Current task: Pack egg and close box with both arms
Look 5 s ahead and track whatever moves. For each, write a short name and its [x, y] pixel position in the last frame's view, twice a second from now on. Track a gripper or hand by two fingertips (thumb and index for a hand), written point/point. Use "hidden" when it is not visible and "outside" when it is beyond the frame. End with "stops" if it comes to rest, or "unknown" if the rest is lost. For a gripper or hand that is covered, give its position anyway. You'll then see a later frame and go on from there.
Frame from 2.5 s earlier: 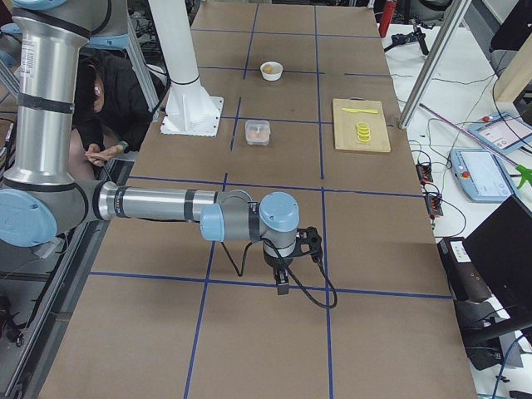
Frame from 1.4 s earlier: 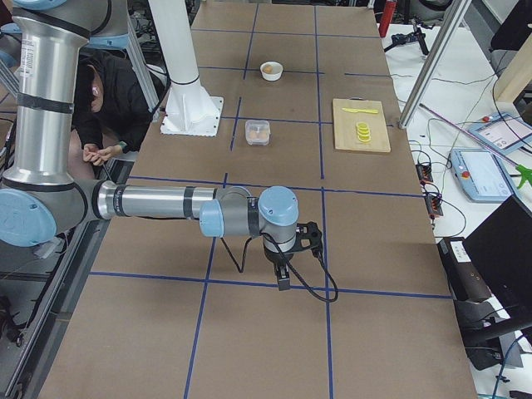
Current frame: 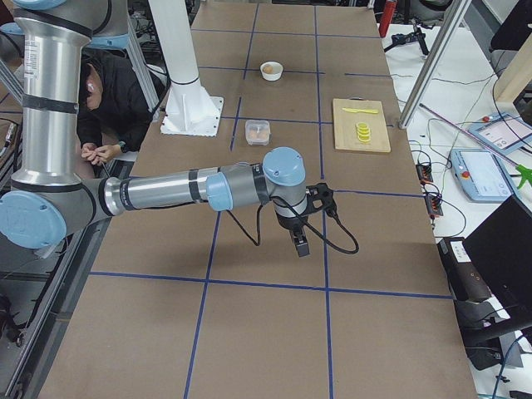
robot's left gripper: outside [316, 1]/[307, 6] [298, 28]/[292, 32] [280, 48]/[280, 53] [272, 57]/[274, 63] [269, 61]/[272, 67] [268, 62]/[270, 69] [268, 64]/[270, 70] [268, 66]/[270, 73] stops

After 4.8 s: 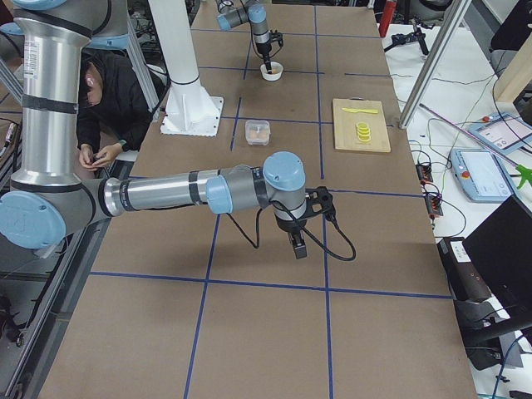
brown egg: [269, 70] [269, 70] [269, 71] [273, 67] [278, 62] [283, 63] [285, 69] [285, 80] [271, 102] [265, 112] [262, 120]
robot's left gripper: [268, 67]/[269, 74] [268, 68]/[270, 76] [269, 69]/[270, 76] [270, 70]/[271, 75] [275, 62]/[274, 67] [282, 59]/[279, 63] [290, 68]/[284, 70] [288, 83]/[279, 85] [273, 107]/[263, 109] [267, 117]/[257, 120] [267, 119]/[257, 122]

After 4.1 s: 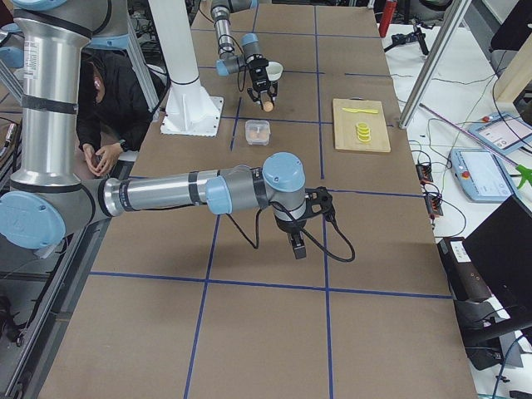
brown egg: [268, 106] [265, 114] [262, 122] [260, 127] stops
robot's left gripper: [270, 111]/[261, 113] [267, 118]/[257, 120] [267, 119]/[257, 122] [268, 118]/[255, 122] [271, 115]/[252, 120] [277, 108]/[258, 113] [290, 85]/[273, 90] [319, 34]/[308, 43] [324, 8]/[317, 20] outside outside
robot's right gripper: [291, 227]/[299, 254] [290, 228]/[298, 255] [289, 229]/[297, 256] [288, 229]/[296, 257] [288, 230]/[295, 257] [287, 230]/[295, 257] [287, 229]/[294, 256] [287, 229]/[294, 256] [287, 227]/[295, 255] [289, 221]/[298, 248] [288, 201]/[297, 226]

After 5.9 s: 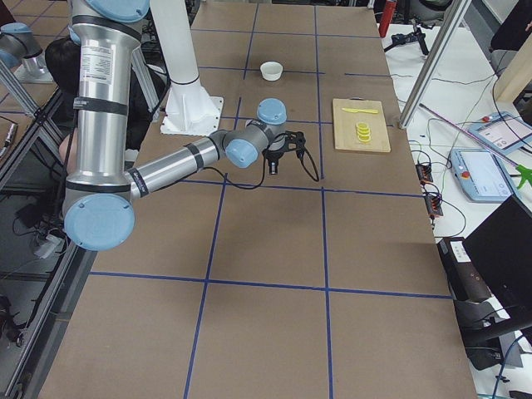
hand on the left: outside [104, 150]/[102, 166] [104, 150]/[102, 166] [103, 150]/[102, 166] [102, 150]/[102, 165] outside outside [103, 150]/[102, 164] [105, 149]/[104, 163] [107, 148]/[105, 162] [108, 127]/[105, 135]
hand on the right: outside [98, 153]/[101, 173] [98, 153]/[101, 173] [98, 153]/[101, 173] [99, 154]/[101, 172] [103, 151]/[103, 168] [103, 149]/[102, 167] [98, 151]/[99, 171] [99, 151]/[100, 171] [100, 151]/[100, 172] [111, 155]/[112, 171]
robot's right gripper: [274, 169]/[274, 174] [269, 138]/[268, 142] [264, 123]/[263, 126] [269, 124]/[269, 127] [285, 149]/[285, 153] [299, 200]/[300, 205] [299, 250]/[300, 257] [288, 253]/[293, 278] [282, 253]/[287, 281] stops

